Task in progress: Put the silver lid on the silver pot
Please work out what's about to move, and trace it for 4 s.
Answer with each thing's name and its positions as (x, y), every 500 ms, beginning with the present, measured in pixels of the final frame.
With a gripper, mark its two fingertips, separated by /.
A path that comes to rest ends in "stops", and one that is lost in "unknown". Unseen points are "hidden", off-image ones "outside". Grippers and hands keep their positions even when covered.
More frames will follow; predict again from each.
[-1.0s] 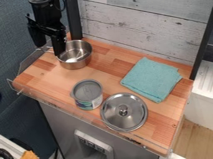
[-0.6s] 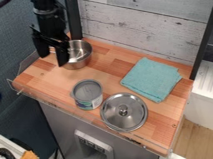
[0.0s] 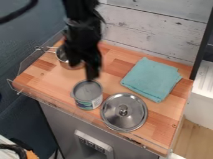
silver lid: (124, 112) (124, 112) (124, 112) (124, 112) (123, 112) (114, 88) (99, 49) (78, 47) (71, 50)
tin can with grey top: (87, 94) (87, 94) (87, 94) (87, 94) (87, 94) (85, 94) (80, 92) stops
black robot gripper: (74, 66)/(91, 80) (94, 92)/(111, 111) (107, 107)/(123, 126) (112, 107)/(125, 121) (118, 108)/(126, 116) (111, 85)/(117, 89) (96, 46)/(102, 49) (76, 44)/(82, 47) (67, 46)/(75, 49)

